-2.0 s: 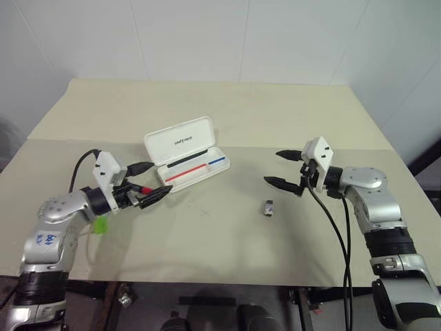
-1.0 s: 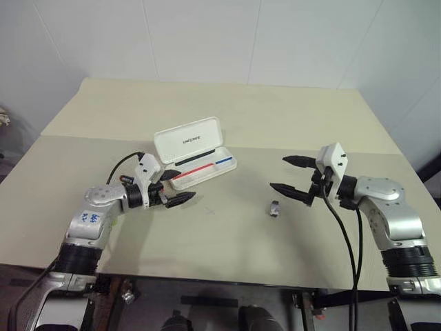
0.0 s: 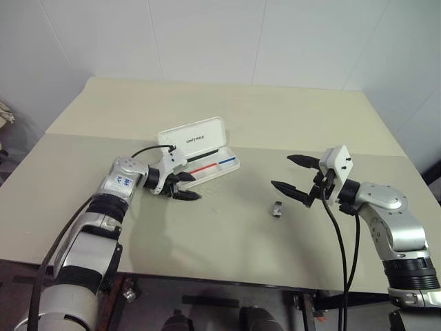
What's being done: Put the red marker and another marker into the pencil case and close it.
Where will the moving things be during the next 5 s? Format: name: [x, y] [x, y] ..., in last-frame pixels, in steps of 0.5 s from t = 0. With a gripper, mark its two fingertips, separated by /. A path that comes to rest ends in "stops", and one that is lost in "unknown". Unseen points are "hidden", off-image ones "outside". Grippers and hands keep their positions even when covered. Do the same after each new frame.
white pencil case: [198, 153] [202, 151] [214, 161] [227, 188] [218, 203] stops
left gripper: [196, 179]/[202, 197] [197, 175]/[201, 183] [204, 190]/[207, 196] [209, 221]/[211, 226] [201, 234]/[201, 243] [209, 211]/[209, 246] [185, 182]/[197, 214] [127, 181]/[139, 208] [127, 166]/[135, 192] [127, 160]/[134, 184] [130, 170]/[140, 190]
right gripper: [287, 157]/[271, 181] [287, 155]/[271, 180] [294, 157]/[280, 182] [305, 159]/[292, 185] [306, 159]/[293, 185] [290, 163]/[278, 189] [285, 159]/[274, 185] [281, 157]/[271, 183] [280, 160]/[270, 185] stops

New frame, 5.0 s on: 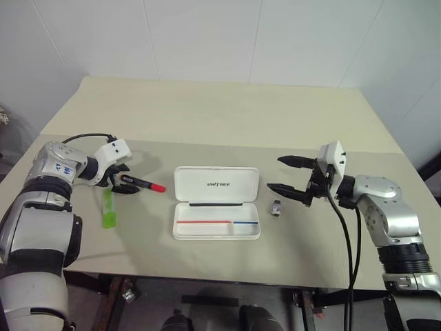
black marker with red cap: [143, 183] [144, 176] [169, 169] [208, 159] [240, 175] [230, 200] [225, 205] stops
left gripper: [130, 170]/[140, 190] [132, 173]/[137, 183] [156, 169]/[160, 177] [194, 162]/[197, 170] [223, 177]/[227, 187] [214, 197]/[218, 206] [214, 195]/[217, 219] [219, 180]/[225, 210] [166, 167]/[198, 182] [85, 182]/[143, 183] [78, 209]/[122, 206]
right gripper: [277, 159]/[267, 185] [284, 164]/[275, 191] [292, 164]/[282, 191] [299, 164]/[289, 190] [308, 164]/[296, 190] [307, 167]/[295, 193] [306, 166]/[294, 192] [298, 167]/[287, 194] [290, 163]/[282, 188] [282, 163]/[279, 189] [288, 182]/[289, 210]

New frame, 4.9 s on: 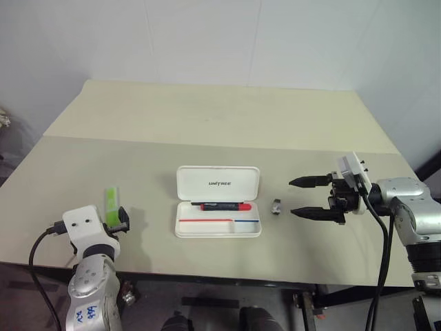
green highlighter: [112, 206] [114, 206] [116, 205] [122, 199] [128, 192] [186, 168] [215, 201] [213, 223] [207, 226] stops
small gray eraser: [276, 206] [277, 207] [278, 207] [281, 208] [284, 210] [280, 209] [279, 208] stops
left gripper: [76, 210]/[121, 206] [87, 206]/[123, 203] [98, 202]/[125, 201] [110, 196]/[130, 196] [124, 189]/[136, 190] [188, 159]/[199, 169] [219, 192]/[228, 205] [216, 214]/[223, 229] [211, 220]/[216, 234] [211, 217]/[217, 238] [207, 206]/[216, 234]
right gripper: [289, 183]/[290, 211] [286, 178]/[285, 205] [283, 172]/[280, 199] [282, 170]/[278, 196] [281, 169]/[276, 194] [282, 165]/[277, 190] [290, 166]/[281, 192] [297, 170]/[286, 195] [300, 169]/[288, 194] [301, 167]/[289, 192] [302, 167]/[287, 190]

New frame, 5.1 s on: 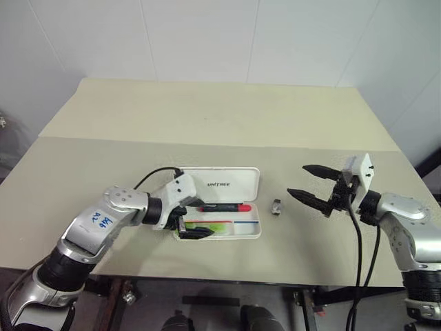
small gray eraser: [277, 207] [278, 207] [277, 205] [277, 203] [278, 200] [283, 169] [255, 203] [246, 221] [246, 227] stops
left gripper: [205, 204]/[215, 232] [187, 189]/[196, 220] [179, 186]/[188, 219] [175, 185]/[184, 218] [172, 184]/[181, 217] [172, 181]/[181, 214] [169, 190]/[175, 223] [160, 194]/[168, 228] [158, 188]/[168, 220] [154, 173]/[166, 200] [157, 159]/[163, 171]
right gripper: [302, 167]/[287, 190] [300, 179]/[280, 193] [295, 187]/[277, 199] [288, 193]/[274, 202] [284, 198]/[273, 203] [289, 169]/[278, 174] [260, 198]/[254, 208] [247, 213]/[246, 227] [244, 202]/[245, 223] [252, 171]/[251, 200] [267, 162]/[262, 190]

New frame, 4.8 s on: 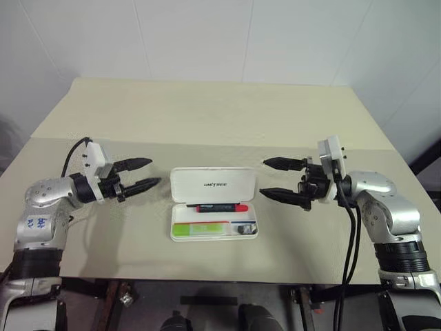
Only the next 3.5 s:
white pencil case: [214, 204] [216, 204] [217, 206] [220, 217] stops
left gripper: [152, 161]/[161, 179] [164, 156]/[167, 159] [182, 167]/[184, 170] [196, 190]/[198, 193] [201, 216]/[202, 220] [191, 201]/[194, 213] [182, 185]/[186, 205] [175, 178]/[180, 208]
right gripper: [263, 162]/[259, 190] [274, 161]/[267, 189] [282, 166]/[279, 197] [287, 168]/[286, 199] [287, 165]/[285, 197] [284, 162]/[282, 193] [281, 159]/[280, 188] [278, 154]/[276, 183]

